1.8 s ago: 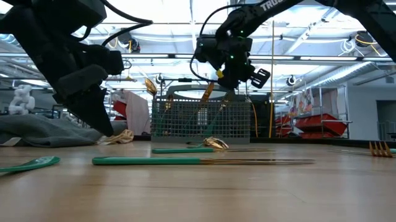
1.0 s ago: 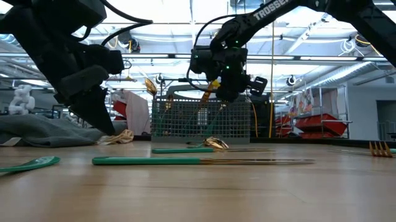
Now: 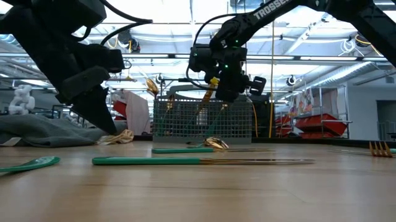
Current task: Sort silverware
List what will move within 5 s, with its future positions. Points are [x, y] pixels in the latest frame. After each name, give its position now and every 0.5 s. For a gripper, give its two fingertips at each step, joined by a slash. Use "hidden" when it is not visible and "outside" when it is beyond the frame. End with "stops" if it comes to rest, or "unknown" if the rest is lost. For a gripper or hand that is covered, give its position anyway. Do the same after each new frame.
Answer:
gold knife with green handle: [381, 152] [381, 152] [381, 152] [381, 152] [381, 152] [381, 152] [381, 152] [378, 145] [374, 136] [311, 88] [224, 31]
robot's left gripper: [113, 133]/[114, 133] [113, 133]/[114, 134] [113, 133]/[114, 133] [110, 135]/[111, 135] [109, 133]/[110, 132] stops
robot's right gripper: [238, 92]/[237, 92] [240, 92]/[232, 89] [241, 55]/[236, 48] [258, 54]/[261, 51] [349, 85]/[351, 83] outside outside outside [390, 152]/[390, 152] [296, 74]/[296, 74] [215, 19]/[215, 19]

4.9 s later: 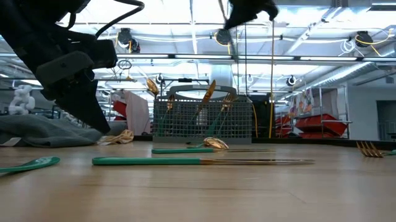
gold knife with green handle: [228, 28] [208, 44] [196, 71] [193, 88] [190, 94] [187, 104] [184, 113] stops
robot's left gripper: [107, 132]/[108, 132] [109, 130]/[110, 130] [109, 130]/[110, 130] [110, 130]/[110, 130] [110, 130]/[110, 130] [109, 130]/[110, 130] [103, 134]/[104, 134] [96, 138]/[96, 138] [89, 139]/[89, 139] stops
robot's right gripper: [225, 27]/[225, 27] [203, 34]/[203, 34] [190, 73]/[190, 73] [190, 89]/[192, 90] [190, 77]/[194, 79] [248, 37]/[250, 41] [237, 64]/[231, 72] [198, 80]/[186, 91] [189, 146]/[179, 148] [201, 200]/[194, 194] [205, 200]/[204, 200]

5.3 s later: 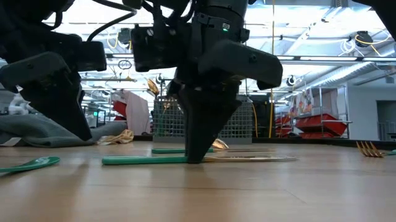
gold knife with green handle: [199, 160] [217, 132] [235, 105] [227, 84] [224, 72] [220, 72] [216, 78] [214, 85] [209, 96] [201, 107] [198, 110]
robot's left gripper: [89, 139]/[88, 139] [86, 139]/[85, 139] [88, 138]/[87, 138] [89, 137]/[88, 137] [94, 134]/[93, 135] [98, 132]/[97, 132] [103, 127]/[103, 128] stops
robot's right gripper: [203, 169]/[203, 169] [232, 146]/[232, 146] [233, 105]/[233, 105] [220, 84]/[220, 84] [223, 72]/[223, 72] [210, 72]/[210, 72] [213, 82]/[213, 82] [212, 87]/[212, 87] [210, 92]/[209, 91] [211, 90]/[204, 86] [206, 52]/[205, 44]

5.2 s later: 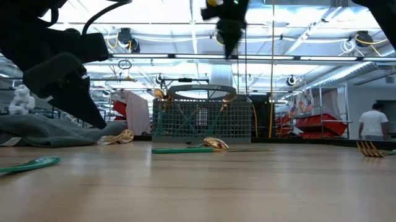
gold fork with green handle: [225, 116] [225, 116] [218, 114] [215, 114] [217, 115] stops
gold spoon with green handle: [207, 144] [207, 144] [207, 144] [207, 144] [208, 144] [208, 144] [208, 144] [208, 144] [209, 144] [204, 141] [207, 129]
robot's left gripper: [104, 127]/[104, 128] [102, 129]/[102, 129] [100, 129]/[100, 130] [101, 129]/[101, 129] [101, 129]/[101, 129] [101, 129]/[101, 129] [100, 129]/[100, 129] [96, 130]/[95, 131] stops
robot's right gripper: [227, 61]/[228, 59] [203, 98]/[206, 99] [195, 117]/[199, 118] [201, 110]/[204, 109] [206, 99]/[208, 97] [199, 54]/[202, 58] [198, 121]/[201, 121] [205, 131]/[209, 132] [206, 138]/[210, 139] [212, 149]/[216, 150] [220, 147]/[220, 147]

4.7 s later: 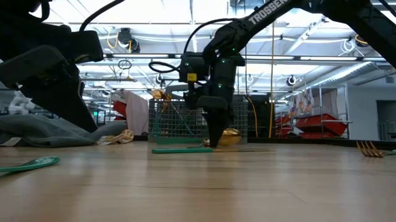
gold spoon with green handle: [200, 139] [212, 123] [195, 56] [184, 62] [179, 73] [174, 83] [170, 94] [168, 99] [166, 104] [165, 107] [165, 107]
robot's left gripper: [95, 130]/[94, 131] [95, 131]/[94, 131] [95, 130]/[95, 130] [101, 126]/[101, 126] [103, 124]/[103, 125] [109, 118]/[110, 119] [111, 116]/[111, 117] [111, 116]/[111, 117] [110, 116]/[111, 117] [110, 116]/[110, 117] [106, 116]/[106, 116]
robot's right gripper: [215, 150]/[216, 150] [227, 129]/[227, 129] [207, 60]/[207, 60] [199, 57]/[199, 57] [193, 70]/[193, 70] [184, 76]/[184, 76] [183, 80]/[182, 79] [183, 83]/[176, 79] [188, 65]/[182, 59] [196, 64]/[196, 64] [209, 75]/[209, 75]

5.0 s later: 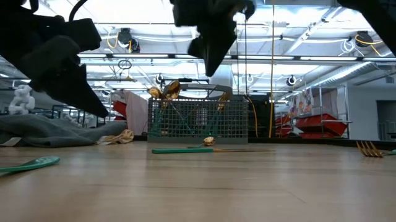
gold fork with green handle: [22, 166] [22, 166] [22, 166] [22, 166] [22, 166] [69, 142] [128, 112] [187, 82] [223, 9] [216, 9] [215, 33]
robot's left gripper: [106, 116]/[106, 116] [43, 109]/[32, 107] outside [12, 64]/outside [22, 126]/outside outside outside [192, 86]/[191, 87] outside outside [215, 24]/[216, 24]
robot's right gripper: [209, 75]/[209, 75] [228, 34]/[226, 35] outside/[315, 28] outside outside outside outside outside outside outside outside

